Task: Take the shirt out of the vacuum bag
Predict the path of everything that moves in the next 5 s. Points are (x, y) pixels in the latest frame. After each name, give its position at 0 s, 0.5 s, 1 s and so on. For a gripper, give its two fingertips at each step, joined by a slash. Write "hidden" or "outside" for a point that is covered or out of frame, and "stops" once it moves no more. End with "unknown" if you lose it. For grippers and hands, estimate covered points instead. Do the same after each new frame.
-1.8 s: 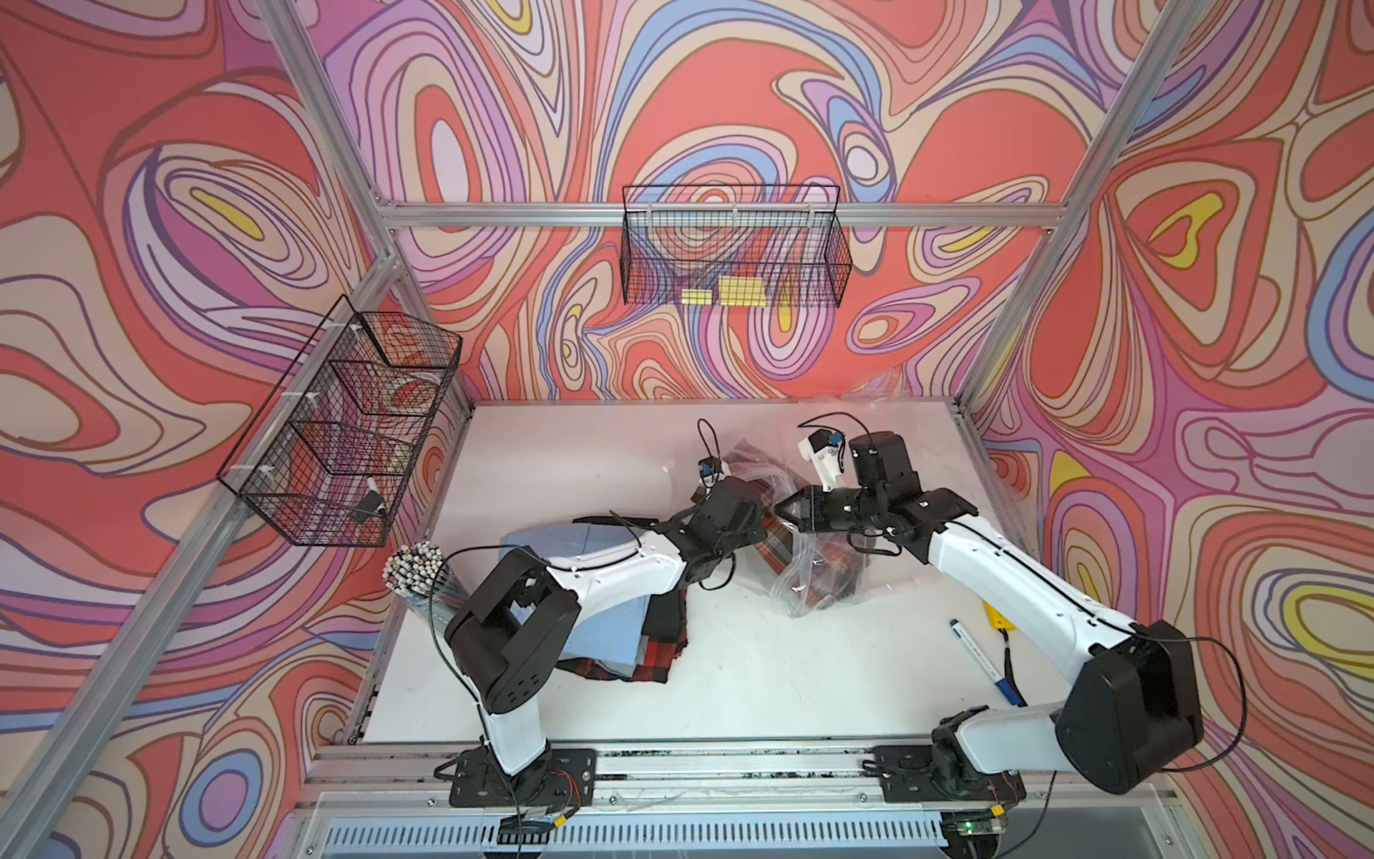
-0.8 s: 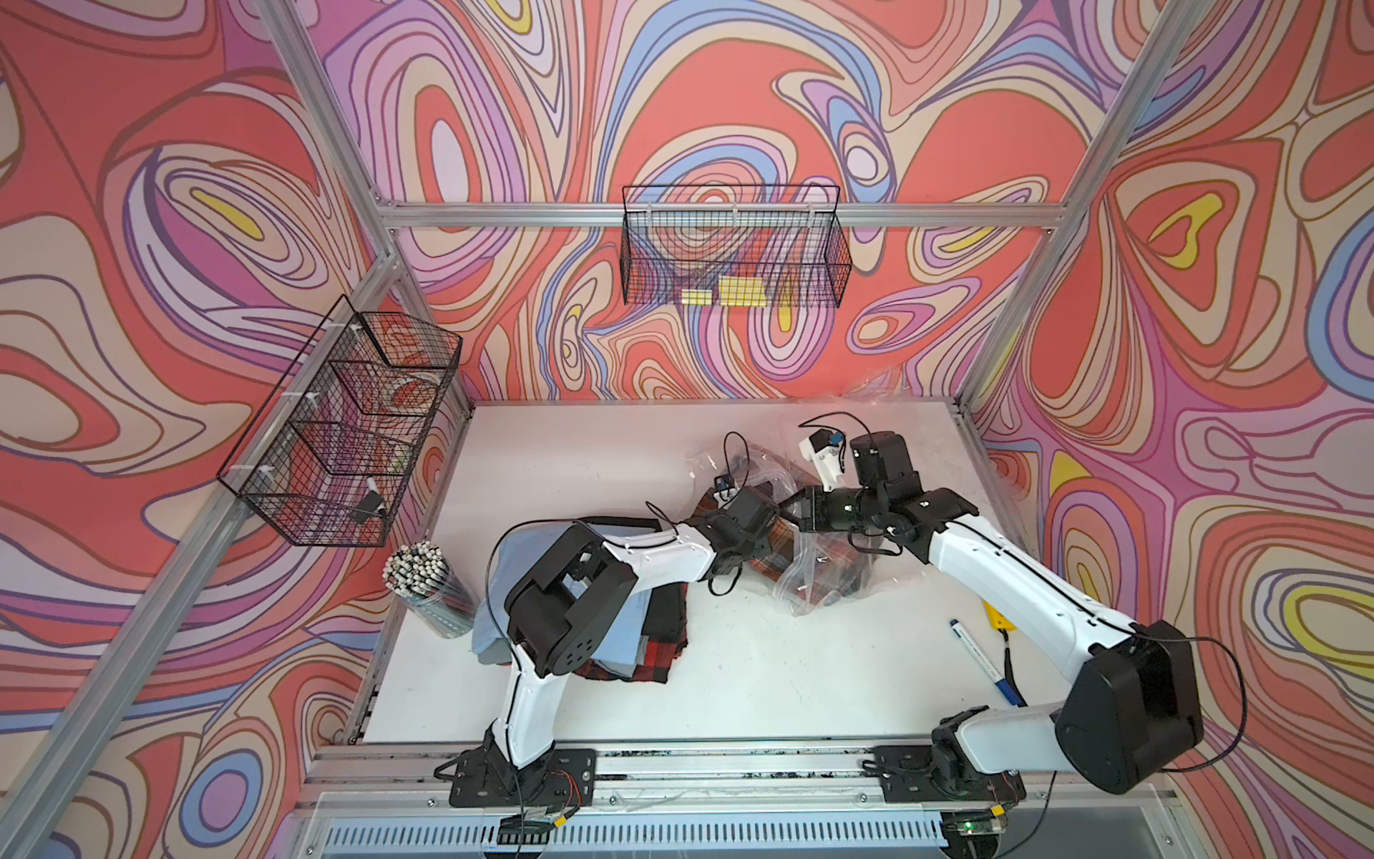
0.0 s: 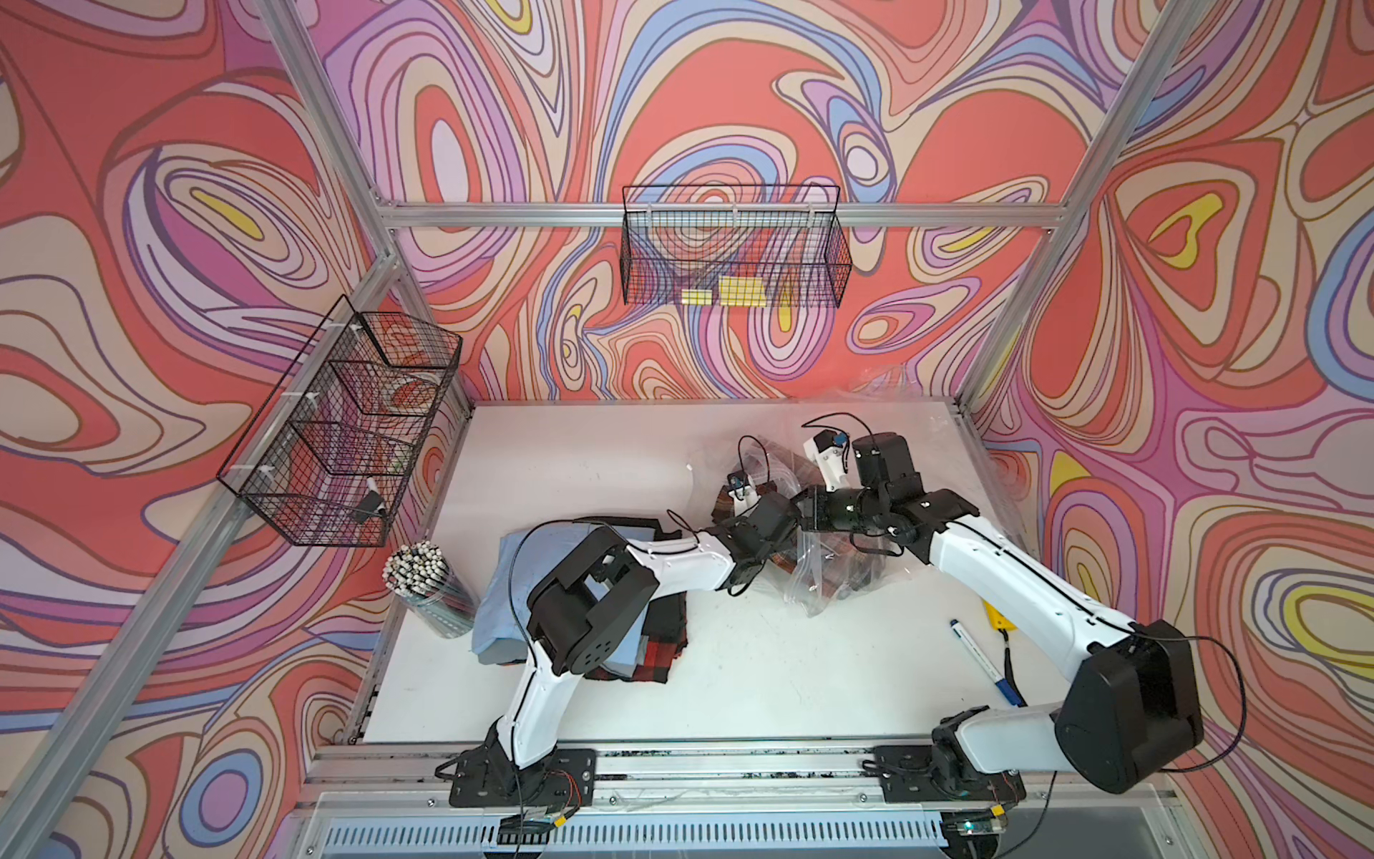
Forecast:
multicoloured plaid shirt: (801, 526) (779, 530) (749, 534) (667, 552) (589, 565) (584, 583) (584, 587) stops
dark grey pinstriped shirt: (820, 528) (811, 532) (802, 533) (787, 534) stops
robot's left gripper: (769, 523)/(770, 523) (751, 510)/(755, 509) (726, 500)/(730, 500) (631, 504)/(636, 503) (536, 549)/(540, 547) (505, 589)/(541, 568) (489, 587)/(532, 561) (480, 578)/(540, 544) (490, 581)/(548, 542) (545, 573)/(590, 540) (546, 606)/(595, 570)

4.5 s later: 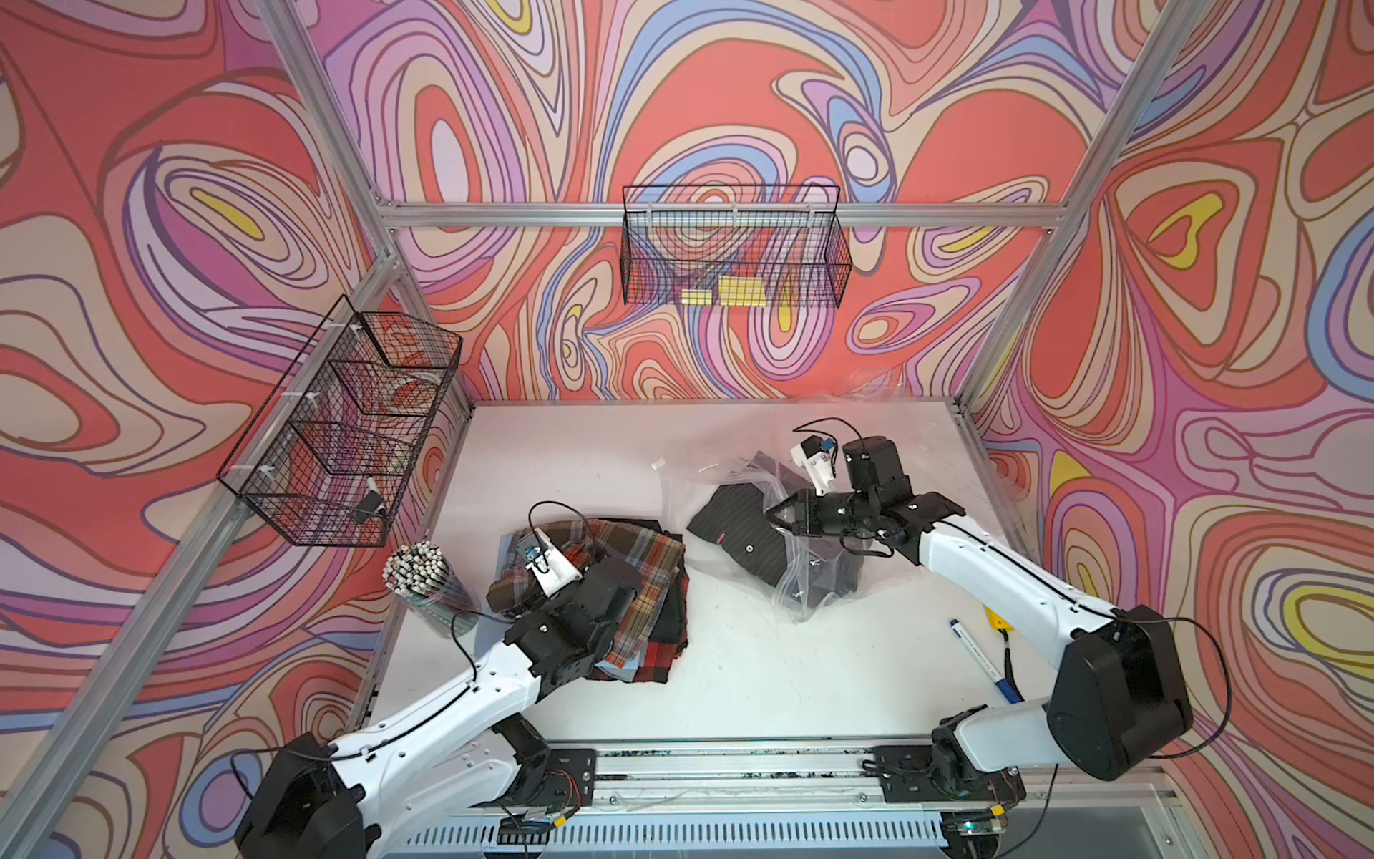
dark grey pinstriped shirt: (777, 535) (777, 535) (777, 535) (778, 535) (781, 537) (781, 537) (784, 537) (786, 537) (796, 533) (806, 531) (810, 528)
robot's left gripper: (545, 573)/(590, 540) (546, 606)/(595, 570) (584, 540)/(642, 509) (661, 533)/(709, 507) (713, 525)/(753, 499) (727, 542)/(764, 514) (720, 565)/(755, 531) (740, 569)/(770, 535) (765, 557)/(795, 525) (790, 563)/(818, 540) (795, 559)/(829, 533)

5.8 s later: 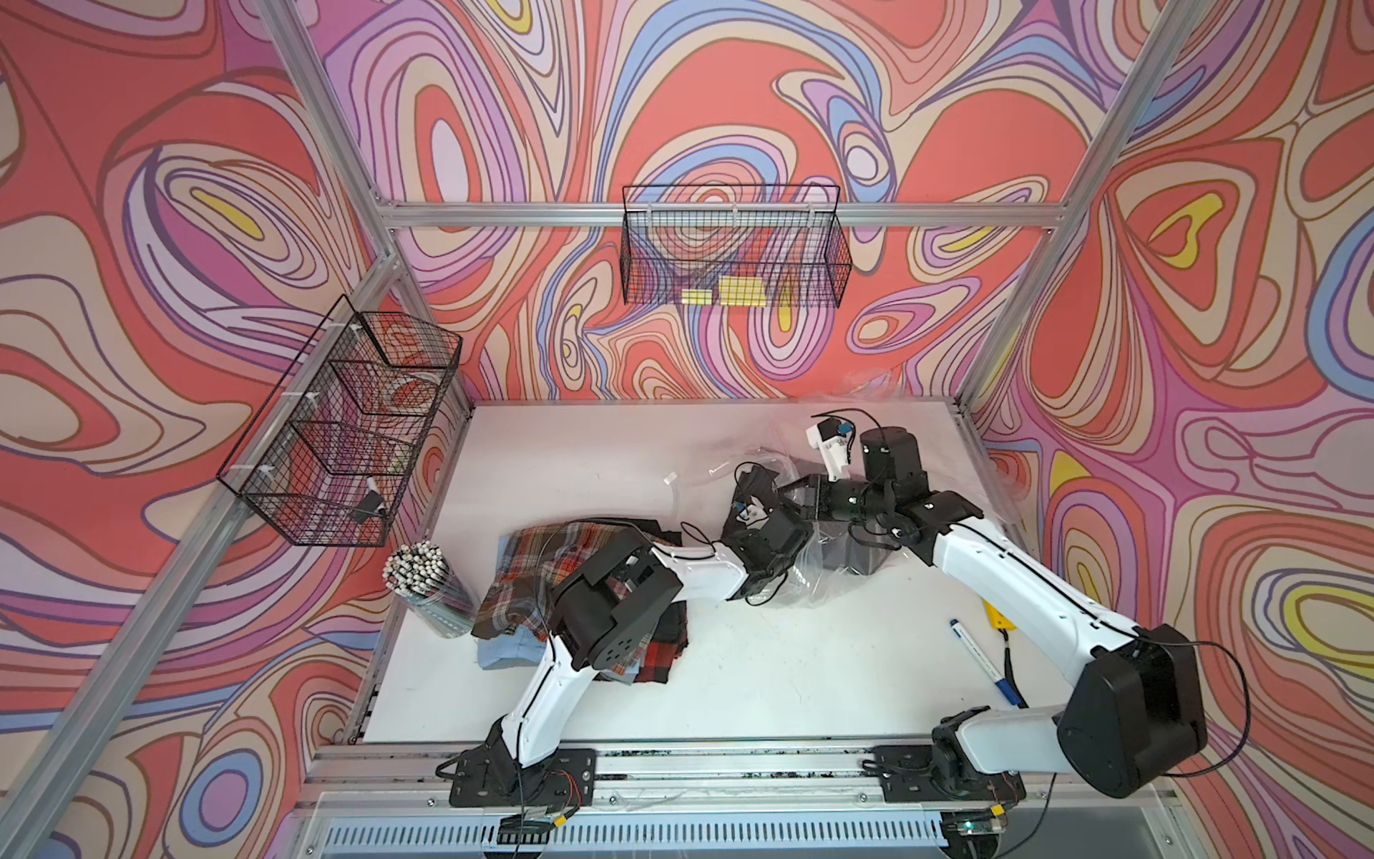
dark grey pinstriped shirt: (814, 524) (806, 524) (786, 529) (752, 534) (722, 529) (664, 509) (611, 523) (581, 551) stops
robot's left gripper: (785, 548)/(805, 532) (782, 538)/(783, 537) (765, 540)/(768, 539) (746, 514)/(749, 514) (714, 490)/(717, 490) (667, 464)/(670, 465) (581, 495)/(585, 494) (536, 558)/(541, 556) (532, 576)/(581, 555) (551, 566)/(613, 539) (564, 579)/(625, 552)
robot's right gripper: (775, 495)/(776, 495) (775, 494)/(776, 494) (775, 493)/(776, 493) (770, 503)/(771, 503) (769, 504)/(770, 504) (764, 507)/(766, 507) (759, 505)/(760, 505) stops

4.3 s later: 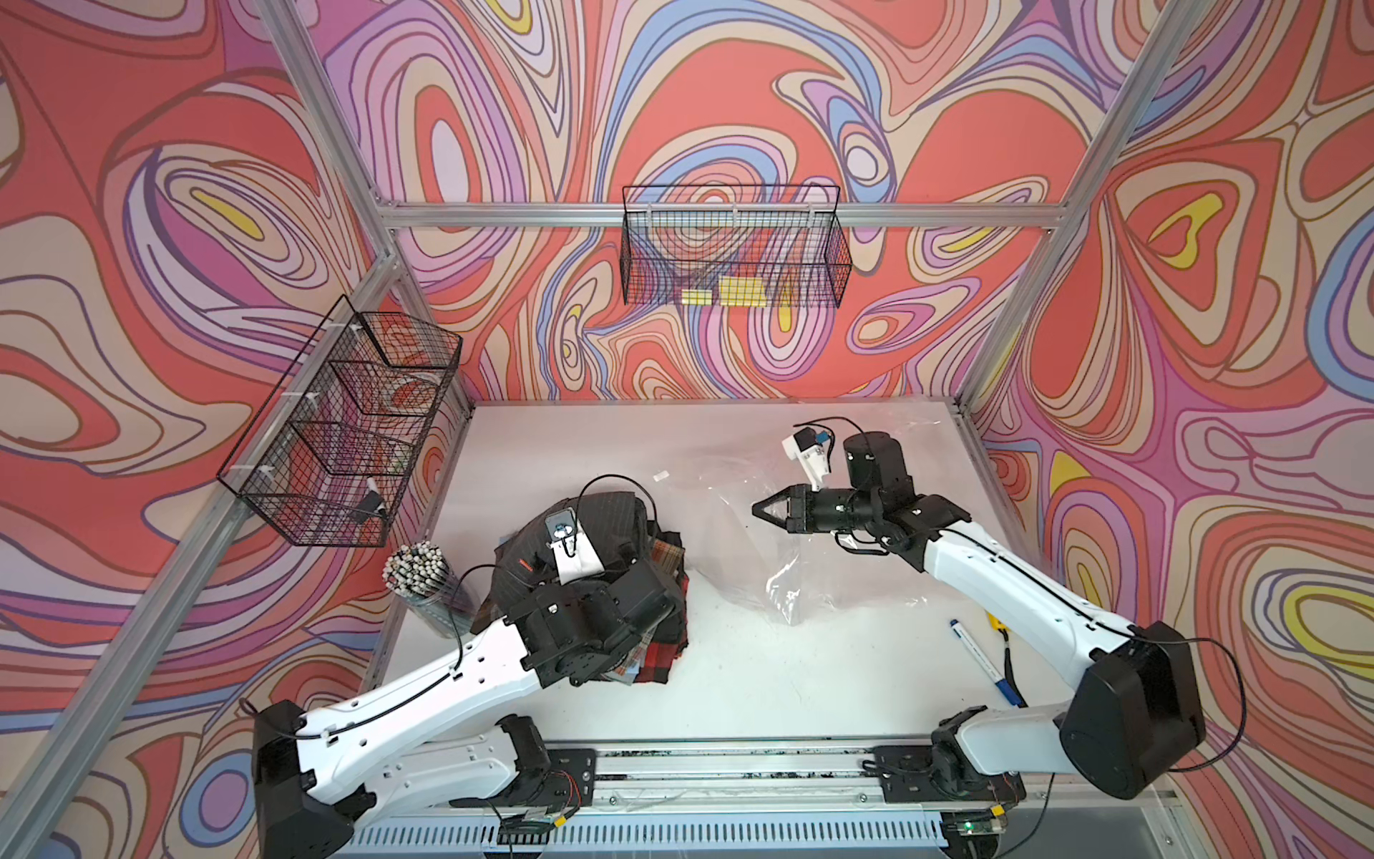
robot's left gripper: (553, 563)/(613, 539) (559, 575)/(621, 549) (591, 580)/(654, 557) (602, 558)/(663, 543) (568, 522)/(637, 515) (444, 518)/(521, 504) (391, 543)/(466, 525) (378, 552)/(454, 533) stops
robot's right gripper: (753, 510)/(754, 510) (753, 510)/(754, 510) (750, 515)/(751, 515) (746, 526)/(758, 527) (748, 519)/(788, 519) (748, 490)/(796, 484) (630, 575)/(677, 538) (561, 638)/(601, 581) (576, 601)/(605, 559) (596, 569)/(598, 566) (631, 546)/(632, 543)

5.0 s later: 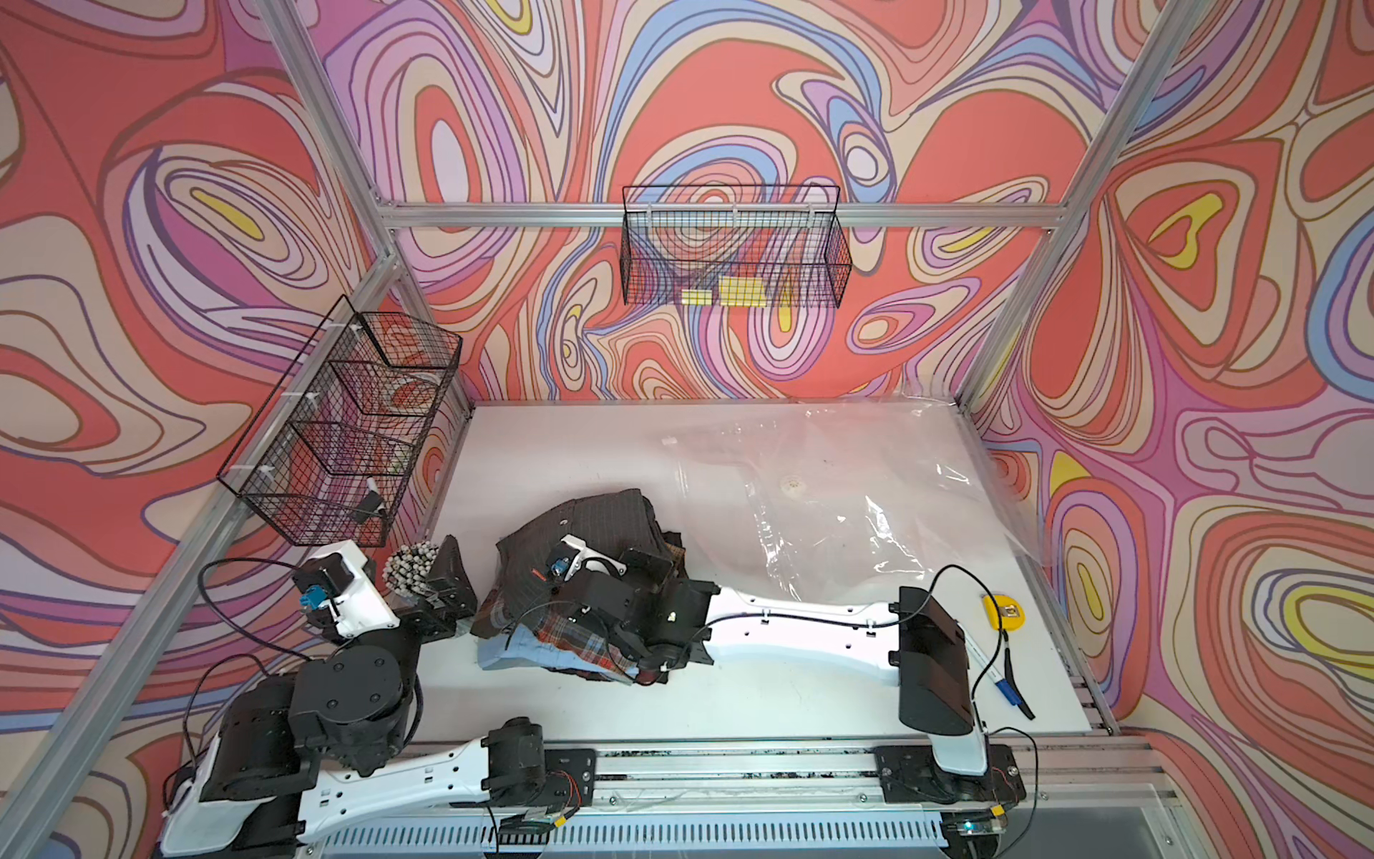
robot's left gripper: (377, 556)/(456, 537) (370, 558)/(448, 539) (376, 553)/(459, 537) (428, 517)/(517, 516) (534, 464)/(601, 467) (560, 431)/(614, 429) (516, 483)/(572, 477) (517, 496)/(570, 491) (526, 497)/(576, 491) (511, 487)/(563, 478) (510, 497)/(561, 490)
robot's right gripper: (628, 545)/(630, 543) (650, 585)/(651, 580) (616, 644)/(640, 590) (709, 507)/(765, 471) (743, 478)/(804, 453) (857, 462)/(919, 456) (871, 496)/(926, 498) stops

